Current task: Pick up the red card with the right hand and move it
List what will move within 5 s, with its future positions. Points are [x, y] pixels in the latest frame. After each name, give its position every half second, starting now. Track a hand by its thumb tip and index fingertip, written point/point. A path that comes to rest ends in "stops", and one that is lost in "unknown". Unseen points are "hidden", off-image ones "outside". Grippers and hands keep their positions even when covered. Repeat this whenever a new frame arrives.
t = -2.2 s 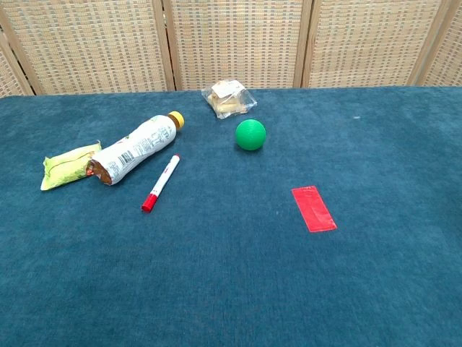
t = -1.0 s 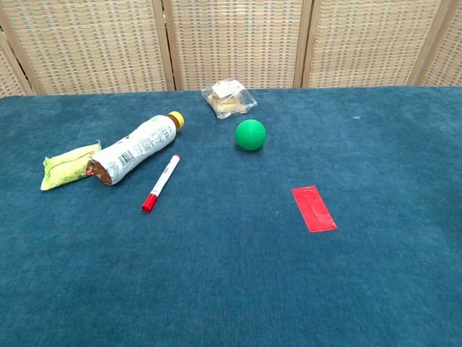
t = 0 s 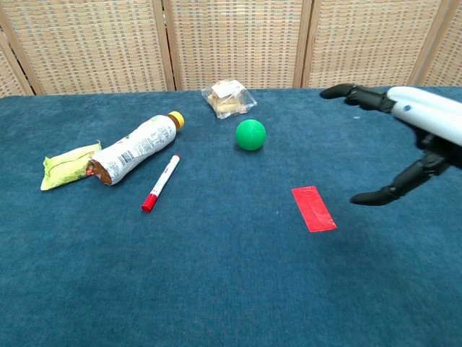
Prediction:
five-fingered robot hand: [351, 200]/[320, 95] [320, 212]/[298, 119] [316, 223]/[296, 137] [319, 230]/[299, 151] [322, 233]/[303, 158] [322, 229]/[306, 158] [325, 190]/[308, 135] [327, 206]/[309, 134] [320, 225]/[300, 150] [316, 224]/[297, 159] [313, 218]/[297, 166]

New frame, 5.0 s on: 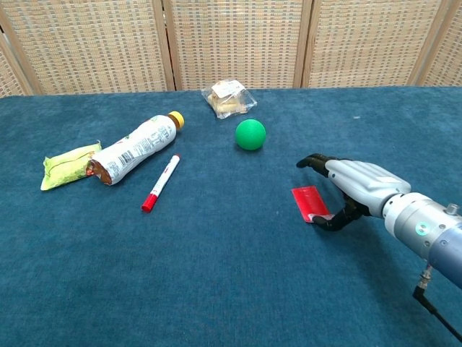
red card: [312, 205] [313, 206] [313, 206] [312, 205] [312, 205] [312, 204] [312, 204] [311, 203] [310, 203] [307, 200] [307, 185]
five-fingered robot hand: [313, 218]/[297, 166] [320, 227]/[321, 213] [318, 225]/[319, 215] [316, 222]/[313, 211] [315, 219]/[313, 214] [315, 219]/[314, 215] [315, 217]/[313, 213] [314, 215]/[312, 212] [313, 216]/[311, 212] [303, 203]/[301, 199] [299, 176]/[298, 172]

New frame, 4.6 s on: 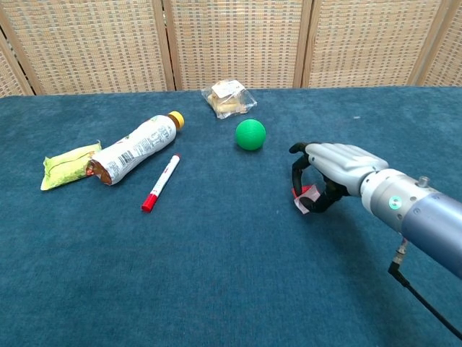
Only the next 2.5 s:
red card: [307, 199] [307, 181] [309, 158] [319, 144] [340, 164] [353, 193]
five-fingered robot hand: [300, 200]/[299, 196] [298, 170]/[298, 166] [304, 146]/[305, 143] [320, 129]/[321, 125] [353, 141]/[356, 135] [375, 167]/[379, 160]

